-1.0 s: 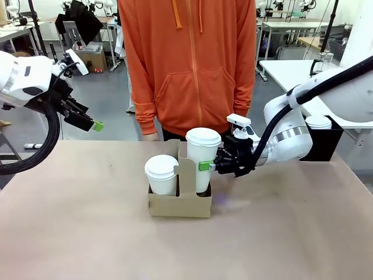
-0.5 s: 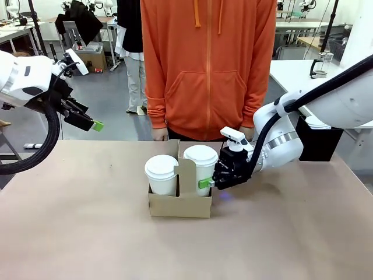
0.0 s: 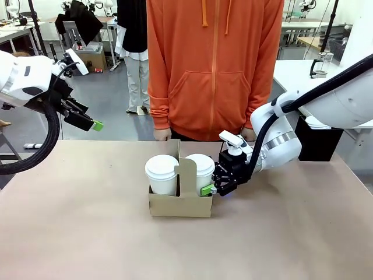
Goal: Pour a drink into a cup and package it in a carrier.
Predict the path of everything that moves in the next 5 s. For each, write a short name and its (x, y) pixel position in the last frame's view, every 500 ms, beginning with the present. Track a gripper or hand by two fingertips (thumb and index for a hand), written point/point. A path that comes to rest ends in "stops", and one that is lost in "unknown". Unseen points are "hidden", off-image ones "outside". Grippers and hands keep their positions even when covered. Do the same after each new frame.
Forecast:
white lidded paper cup: (198, 181) (198, 181) (198, 181) (198, 181) (198, 181) (198, 181) (198, 181) (199, 181) (204, 155) (234, 112) hidden
white lidded paper cup: (164, 183) (164, 183) (164, 183) (164, 183) (164, 183) (164, 183) (164, 183) (164, 182) (174, 156) (219, 115) (271, 87)
brown cardboard cup carrier: (180, 185) (180, 185) (180, 185) (180, 185) (180, 185) (180, 185) (180, 185) (181, 185) (188, 161) (225, 118) (269, 89)
hand on the left: (170, 140)/(165, 146) (170, 140)/(166, 146) (170, 139)/(166, 145) (170, 139)/(166, 146) (170, 139)/(166, 146) (172, 138)/(167, 144) (175, 123)/(169, 131) (181, 146)/(176, 153) (195, 128)/(189, 132) (234, 87)/(228, 92) (278, 61)/(274, 66)
hand on the right: (242, 141)/(245, 146) (242, 141)/(246, 146) (242, 141)/(246, 146) (242, 141)/(246, 146) (242, 141)/(246, 146) (242, 141)/(246, 146) (242, 140)/(246, 145) (236, 132)/(236, 136) (228, 120)/(227, 124) outside outside
robot's right gripper: (186, 175)/(201, 191) (193, 165)/(207, 183) (215, 155)/(227, 172) (269, 147)/(269, 157) (298, 155)/(290, 163) stops

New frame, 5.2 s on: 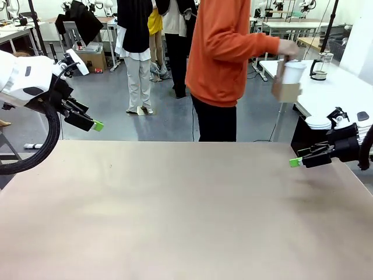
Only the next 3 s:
white lidded paper cup: hidden (316, 71) (322, 71) (328, 70) stops
white lidded paper cup: (291, 80) (337, 70) hidden hidden hidden hidden hidden
brown cardboard cup carrier: (286, 82) (326, 73) (330, 72) (334, 71) stops
hand on the left: (296, 55)/(292, 60) (339, 50)/(337, 54) (344, 50)/(344, 54) (349, 51)/(352, 55) (333, 47)/(339, 55) (235, 113)/(241, 116) (254, 114)/(261, 116)

